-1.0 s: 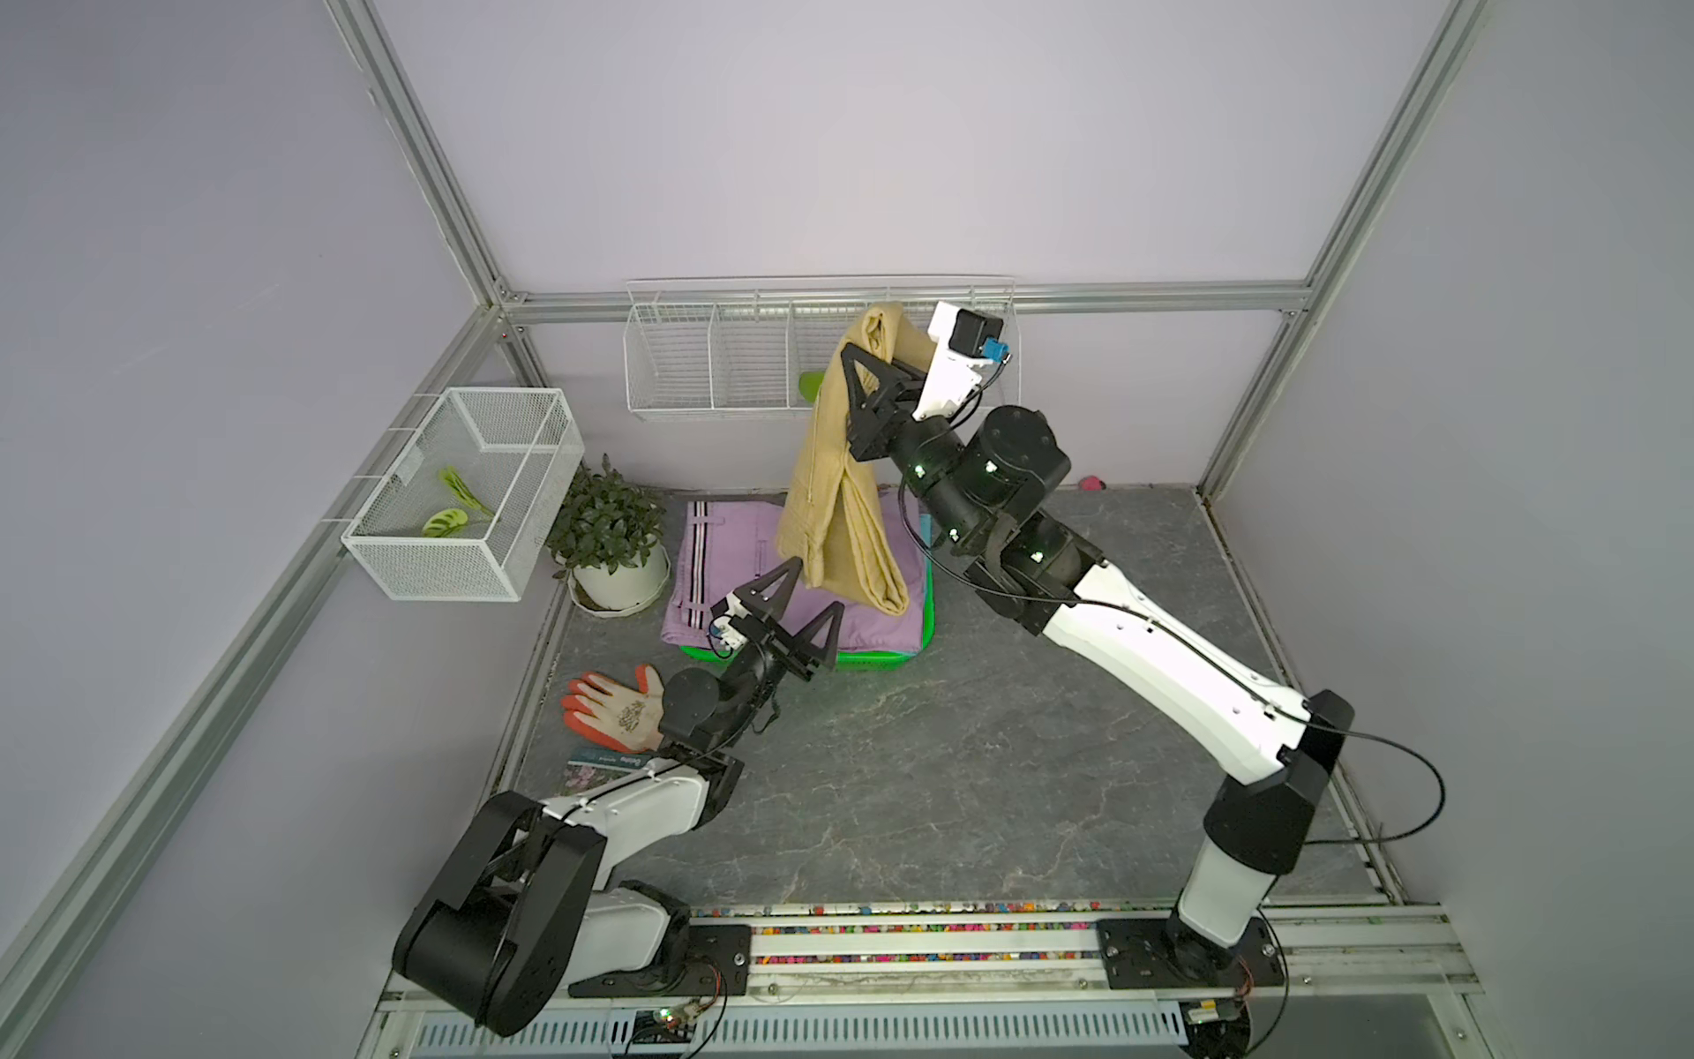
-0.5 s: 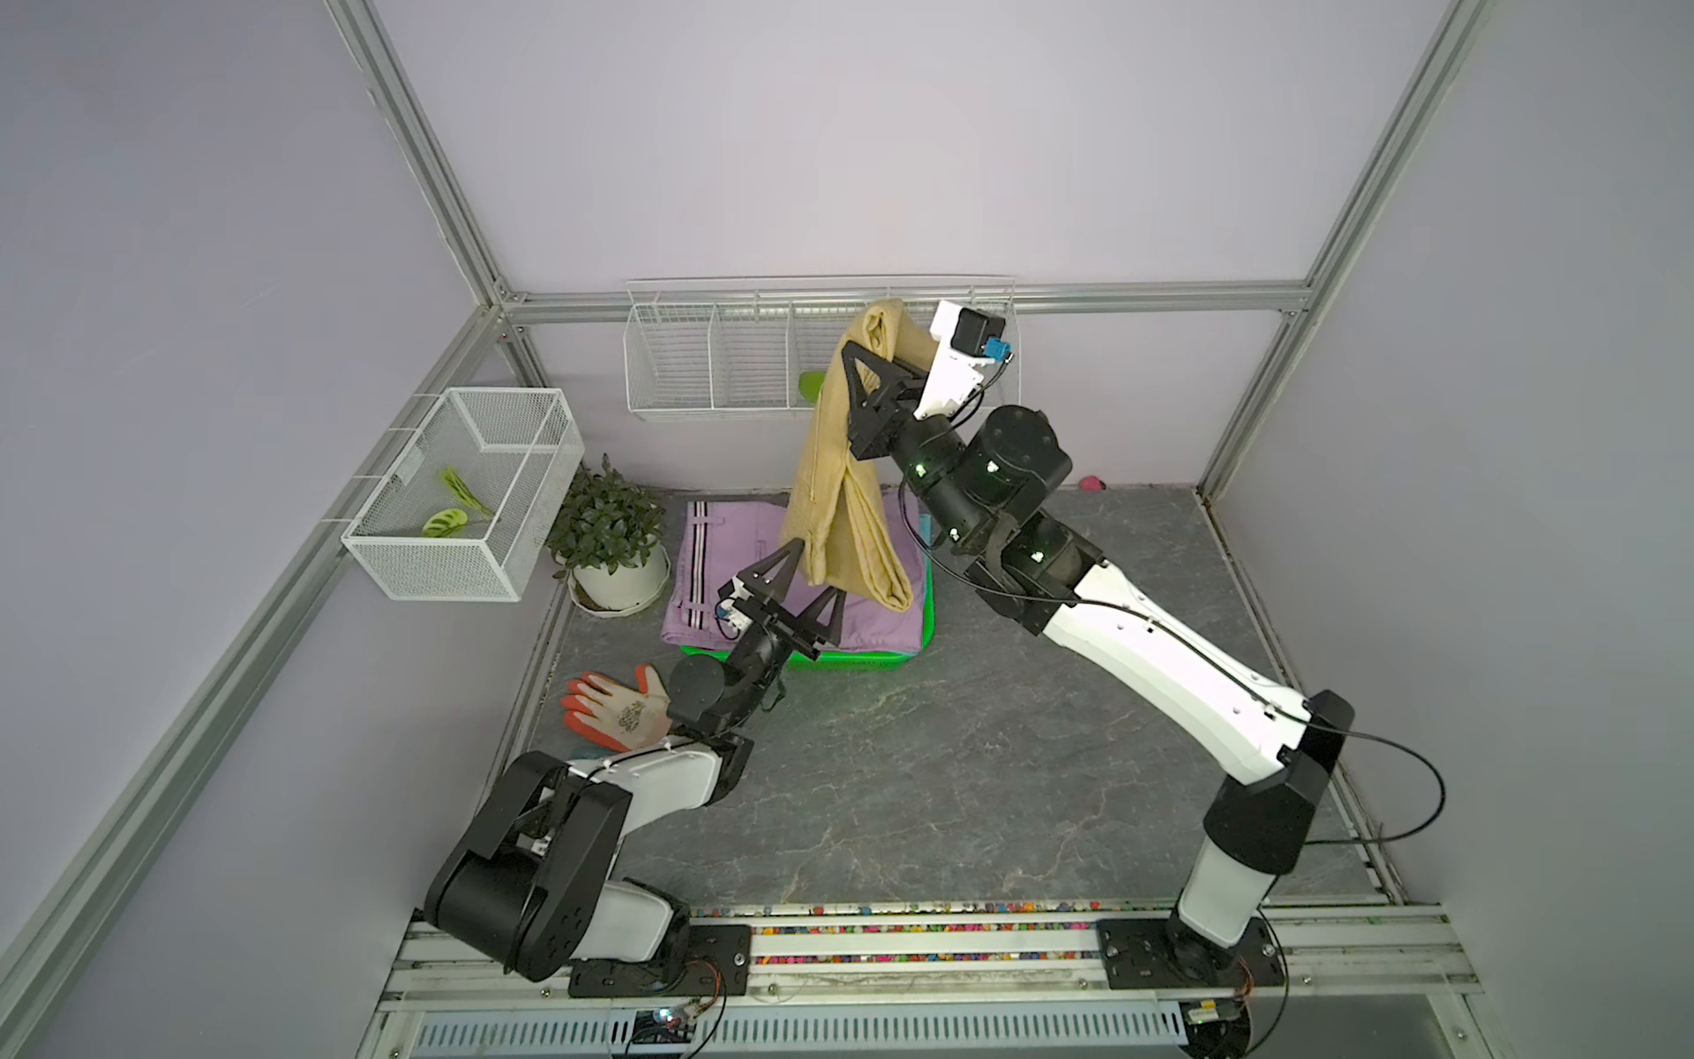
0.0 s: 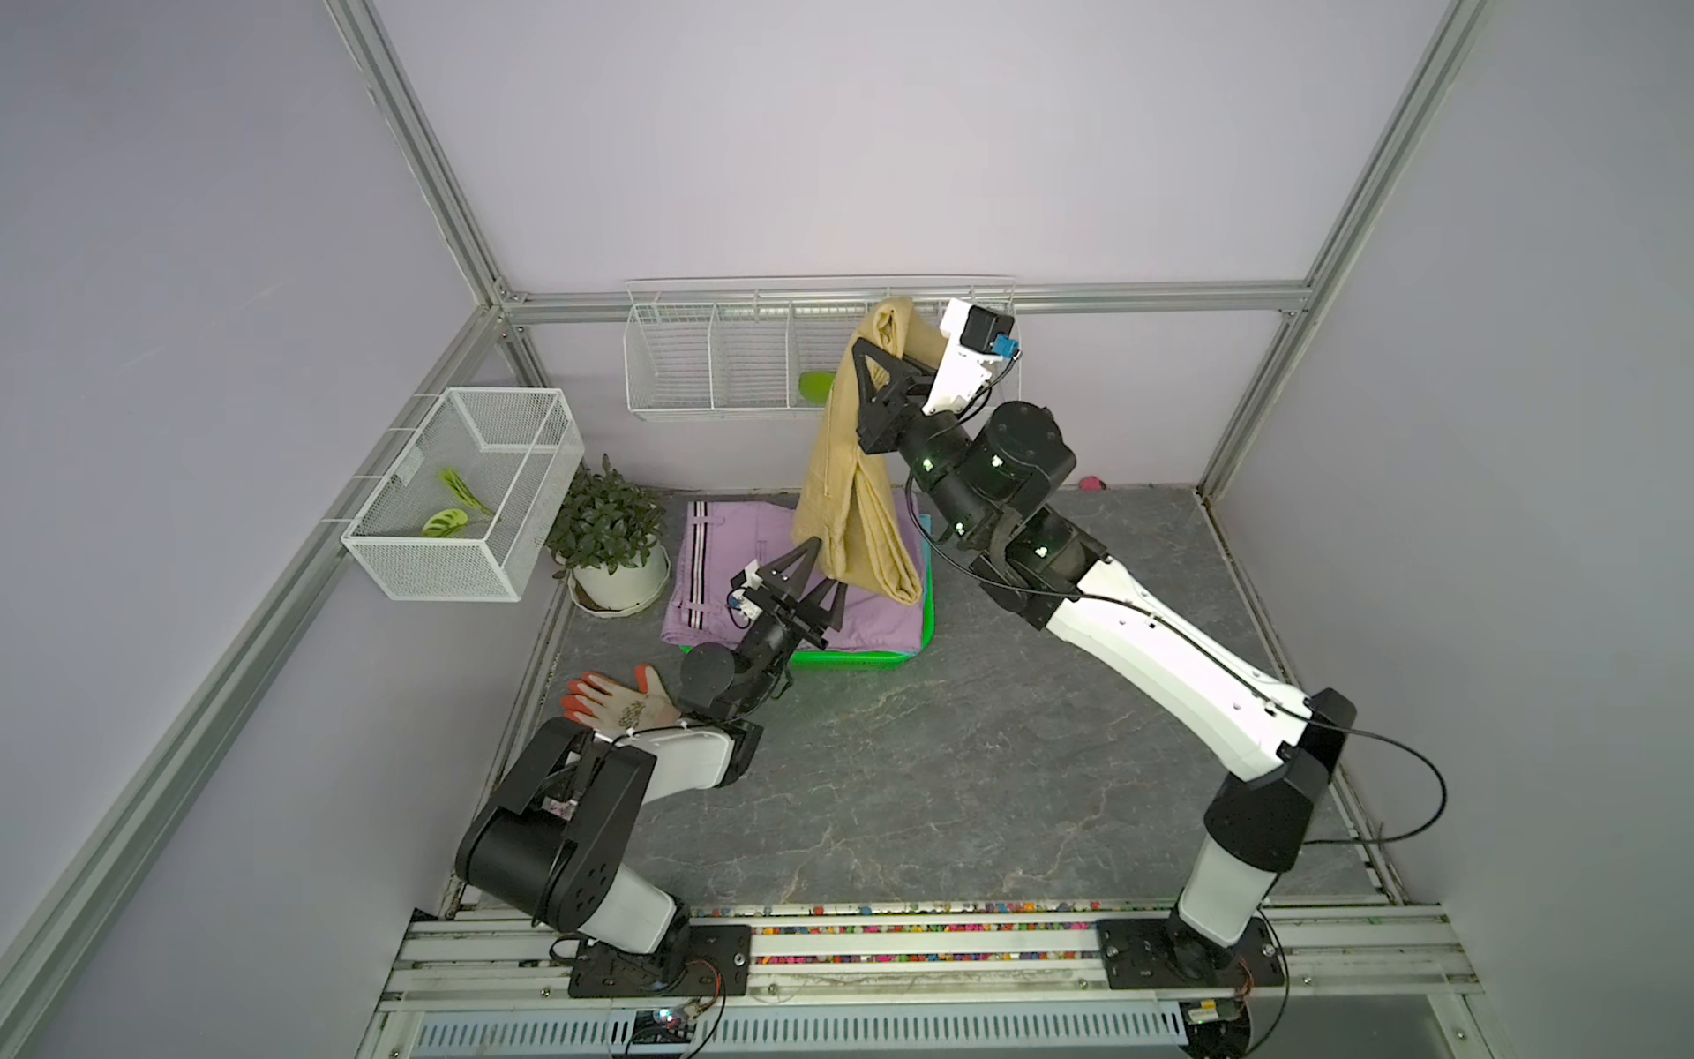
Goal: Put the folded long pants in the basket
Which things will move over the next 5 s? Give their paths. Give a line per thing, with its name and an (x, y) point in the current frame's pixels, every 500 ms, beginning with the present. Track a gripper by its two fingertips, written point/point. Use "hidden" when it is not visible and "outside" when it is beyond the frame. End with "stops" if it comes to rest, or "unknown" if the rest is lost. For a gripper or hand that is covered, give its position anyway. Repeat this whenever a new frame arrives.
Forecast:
tan folded long pants: (860, 458) (863, 477) (836, 496) (812, 470) (804, 482) (809, 527) (813, 572) stops
robot's left gripper: (847, 567)/(821, 542) (802, 551)/(799, 547) (738, 500)/(737, 494) (713, 462)/(713, 456) (718, 445)/(718, 439) (730, 492)/(730, 487) (729, 550)/(731, 545) (723, 558)/(725, 553) stops
robot's right gripper: (858, 341)/(868, 342) (908, 371)/(917, 372) (945, 434)/(953, 437) (888, 418)/(895, 420) (878, 422)/(886, 423) (878, 548)/(885, 549) (878, 607)/(893, 610) (918, 606)/(947, 604) (893, 540)/(920, 544) (886, 520)/(911, 524) (893, 517)/(895, 518)

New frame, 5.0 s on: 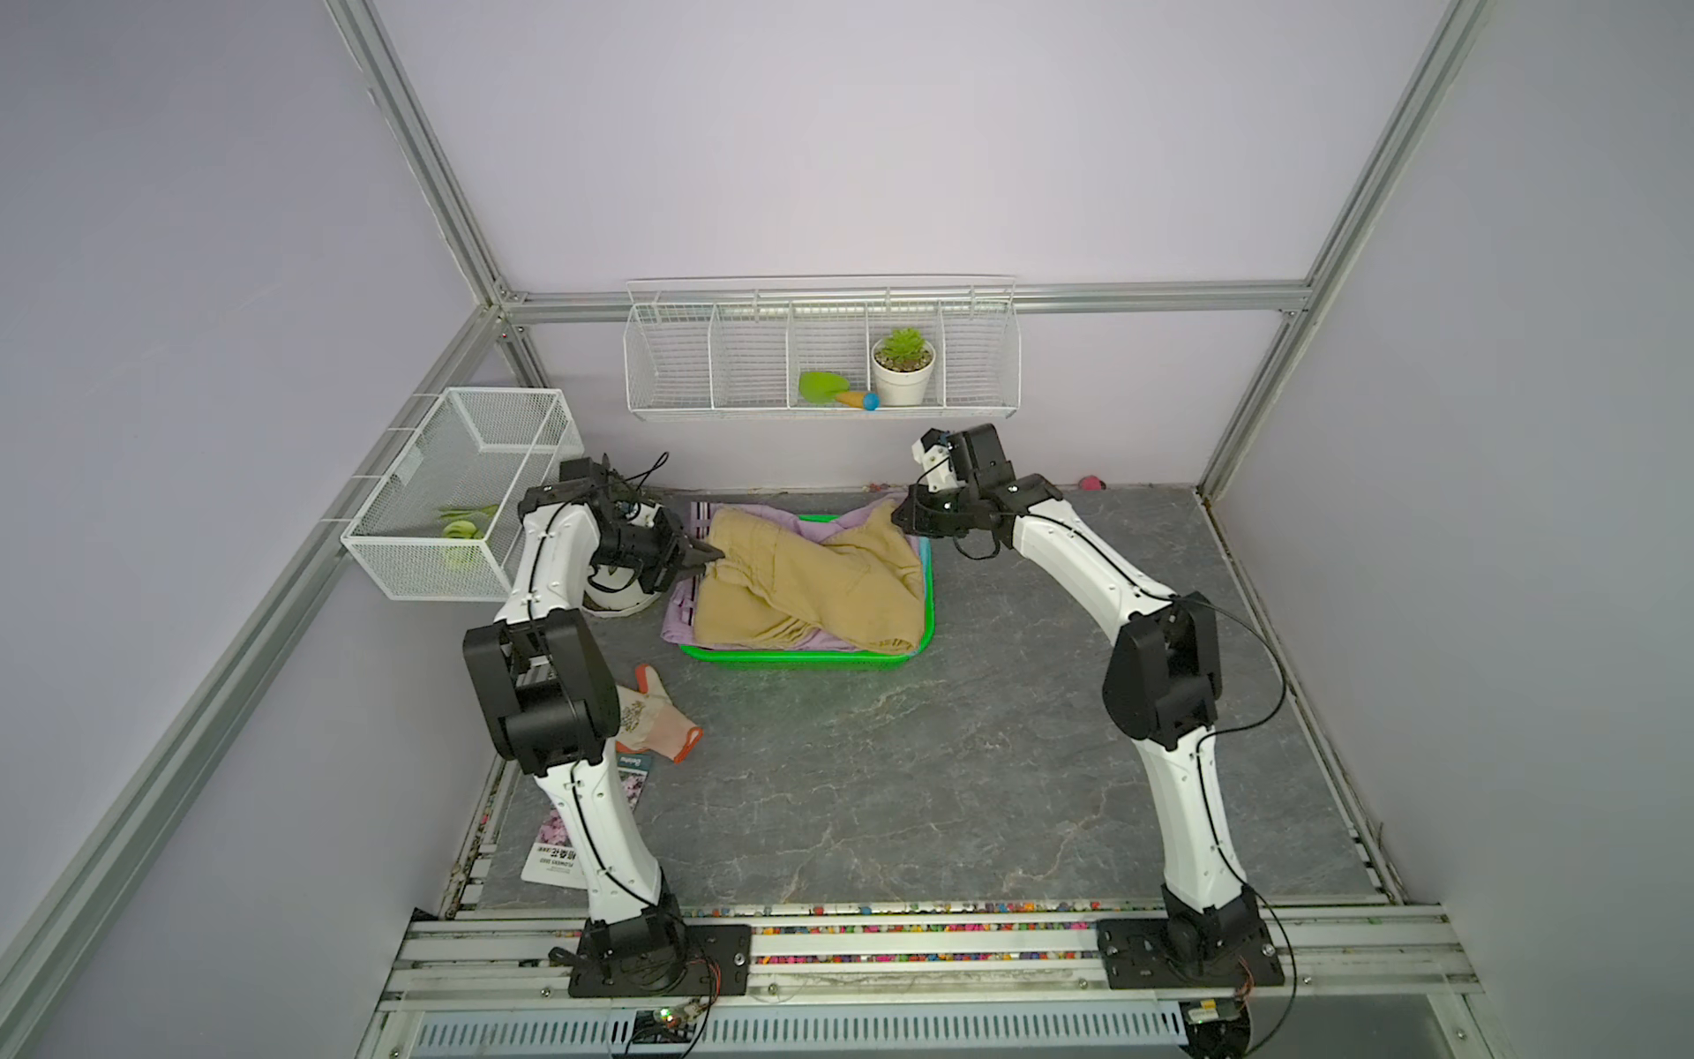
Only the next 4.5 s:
robot's left gripper: (719, 562)/(722, 557) (707, 554)/(709, 549) (685, 583)/(707, 555) (681, 605)/(699, 585) (696, 598)/(707, 587) (664, 624)/(693, 603) (624, 687)/(667, 663) (629, 677)/(687, 660) (646, 620)/(713, 615) (637, 627)/(702, 619)
robot's right gripper: (893, 517)/(895, 518) (917, 491)/(918, 491) (914, 490)/(937, 497) (918, 542)/(944, 547) (893, 629)/(911, 631) (931, 623)/(968, 621) (1103, 645)/(1164, 655) (1148, 641)/(1215, 663) (1113, 626)/(1177, 636) (1111, 630)/(1176, 640)

